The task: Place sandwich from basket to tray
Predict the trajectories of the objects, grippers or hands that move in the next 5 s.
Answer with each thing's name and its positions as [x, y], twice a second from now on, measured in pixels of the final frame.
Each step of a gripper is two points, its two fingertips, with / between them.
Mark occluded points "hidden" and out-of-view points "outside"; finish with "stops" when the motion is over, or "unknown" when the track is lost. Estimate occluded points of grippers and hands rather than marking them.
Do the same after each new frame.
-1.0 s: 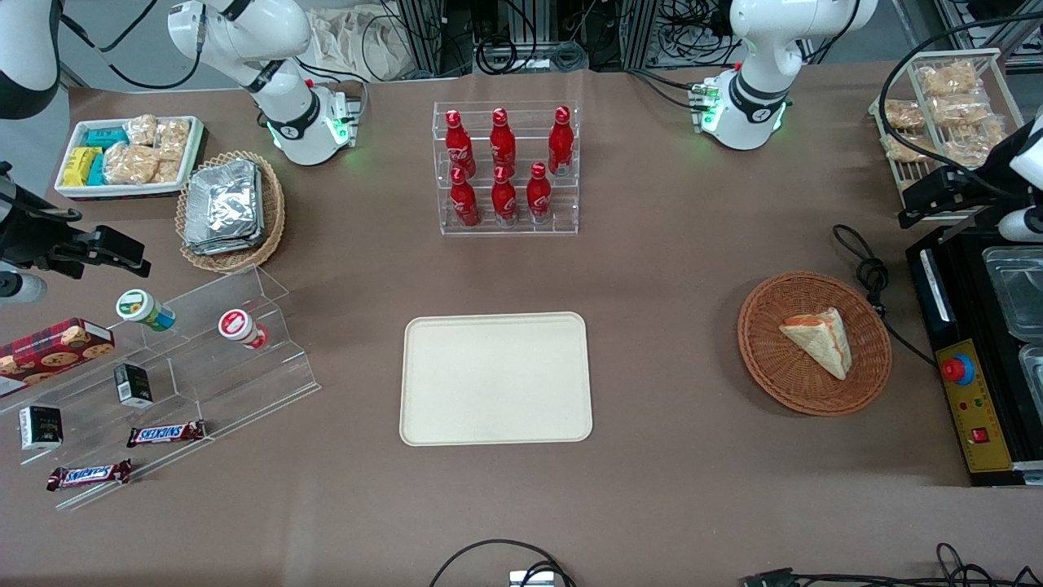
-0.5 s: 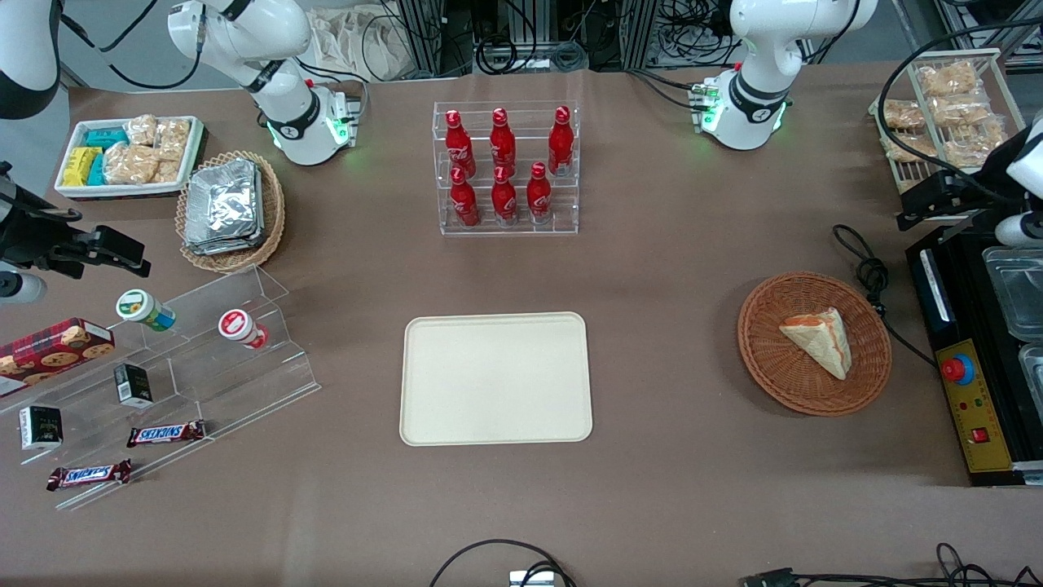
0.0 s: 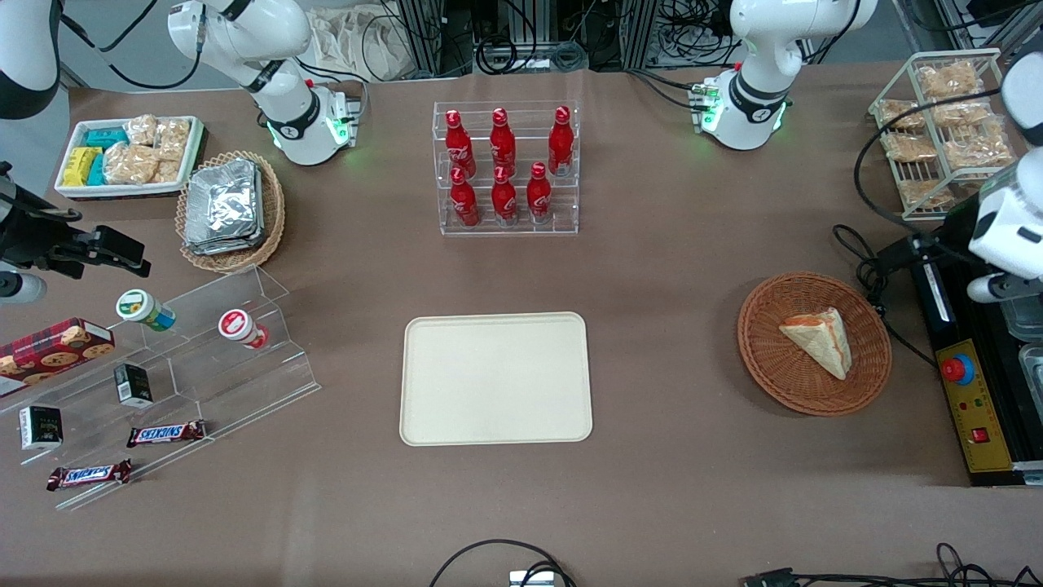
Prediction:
triangular sandwich: [820, 341] [820, 341] [820, 341] [820, 341] [820, 341] [820, 341] [821, 344] [796, 343] [765, 341] [715, 350] [655, 364]
gripper: [880, 270]/[937, 260] [849, 302]/[888, 279] [831, 320]/[861, 293] [821, 336]/[849, 310] [814, 343]/[840, 317] [815, 340]/[827, 328] [817, 340]/[828, 332] [810, 321]/[821, 319] [767, 324]/[779, 323] [707, 339]/[719, 338] [646, 347]/[656, 346]

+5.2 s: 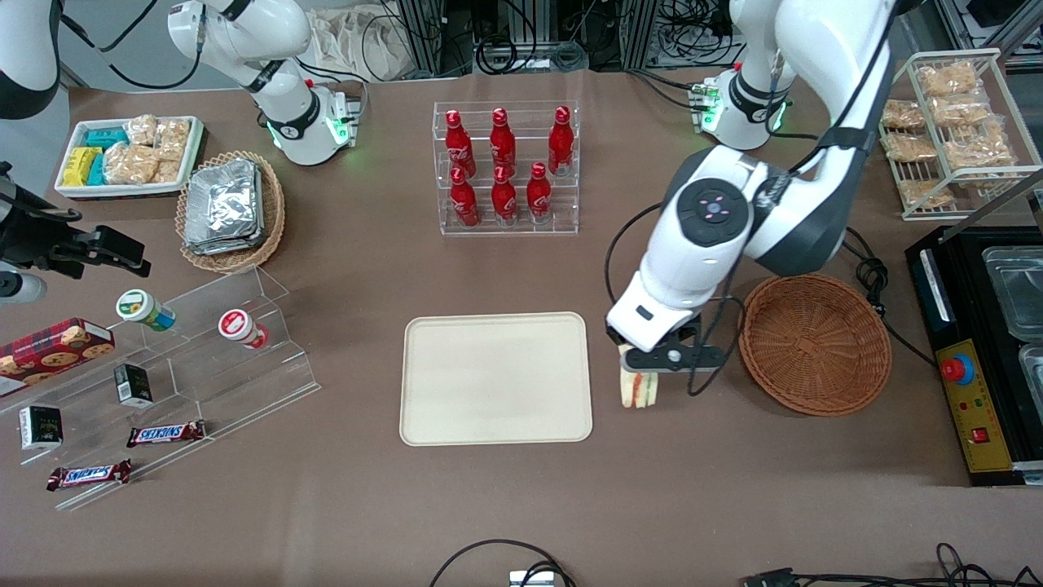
triangular sandwich: [637, 369] [596, 370] [562, 369] [555, 363] stops
gripper: [633, 348]/[643, 348] [582, 350]/[592, 349] [555, 356]/[565, 356] [552, 353]/[563, 354] [549, 350]/[563, 351] [532, 350]/[571, 349] [535, 365]/[582, 359] [623, 376]/[675, 354] [730, 373]/[784, 343] [791, 355]/[850, 330] [839, 302]/[908, 290]

